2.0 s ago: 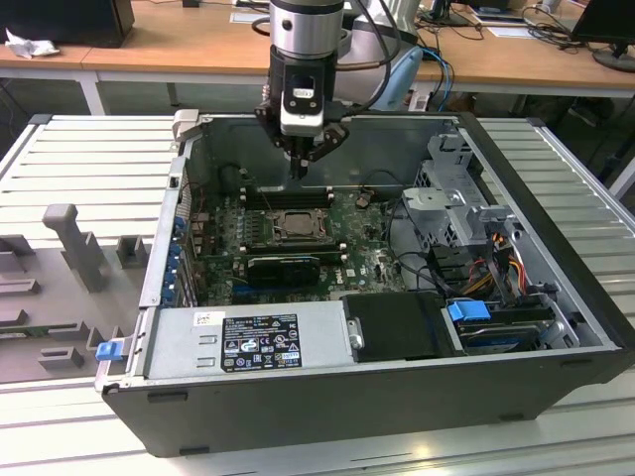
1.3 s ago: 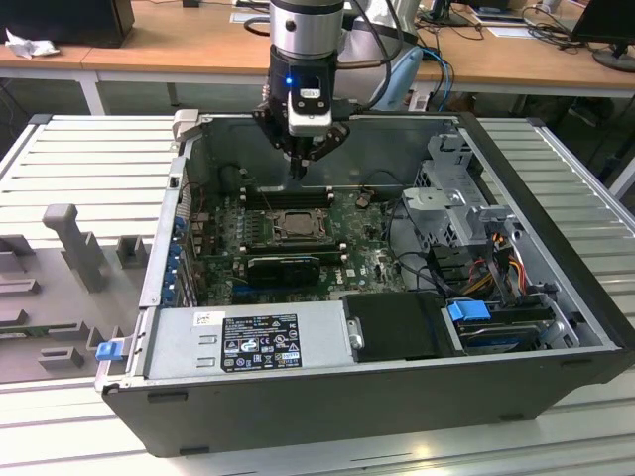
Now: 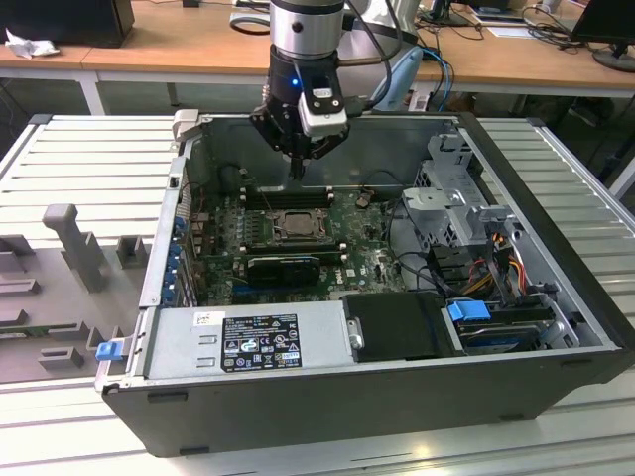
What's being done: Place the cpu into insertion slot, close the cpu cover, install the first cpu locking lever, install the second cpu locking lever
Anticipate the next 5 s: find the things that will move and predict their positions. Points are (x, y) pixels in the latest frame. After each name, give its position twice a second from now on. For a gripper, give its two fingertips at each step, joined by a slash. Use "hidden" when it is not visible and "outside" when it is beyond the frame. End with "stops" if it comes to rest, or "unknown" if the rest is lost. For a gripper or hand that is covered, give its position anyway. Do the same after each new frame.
gripper: (298, 178)/(297, 178) (297, 178)/(297, 178) (297, 178)/(297, 178) (297, 179)/(296, 179) (288, 180)/(287, 180) (284, 180)/(284, 180) (283, 181)/(283, 181) stops

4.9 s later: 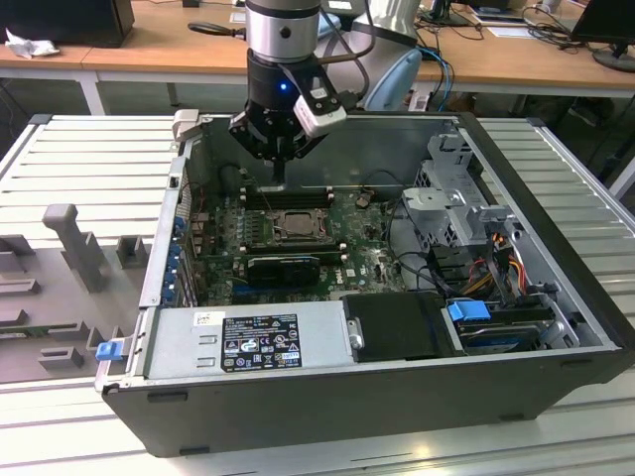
first metal CPU locking lever: (263, 195) (263, 195) (263, 195) (263, 195) (263, 195) (263, 195) (271, 197) (280, 199) (289, 201) (294, 202) (294, 202)
gripper: (279, 181)/(278, 181) (276, 182)/(276, 182) (267, 186)/(266, 186) (252, 195)/(252, 195) (250, 195)/(249, 195) (247, 189)/(246, 189) (260, 188)/(260, 188) (276, 189)/(275, 189) (289, 190)/(289, 190) (292, 189)/(292, 189) (293, 194)/(293, 194)

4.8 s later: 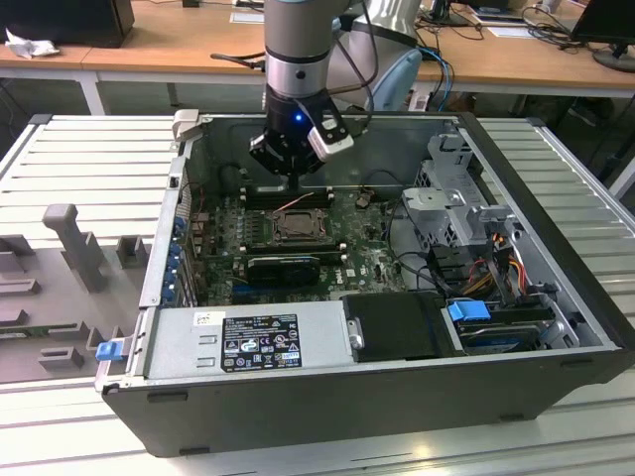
gripper: (293, 192)/(292, 192) (295, 196)/(294, 196) (300, 198)/(299, 198) (302, 199)/(302, 199) (306, 201)/(305, 201) (306, 204)/(306, 204) stops

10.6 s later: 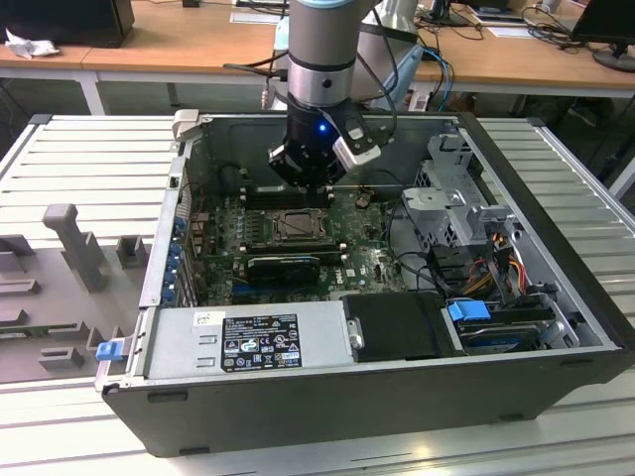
gripper: (310, 207)/(310, 207) (311, 206)/(311, 206) (313, 216)/(312, 216) (311, 221)/(311, 221) (311, 228)/(310, 228) (306, 231)/(306, 231) (297, 232)/(296, 232) (292, 236)/(292, 236) (285, 235)/(284, 235) (282, 238)/(282, 238) (277, 239)/(277, 239)

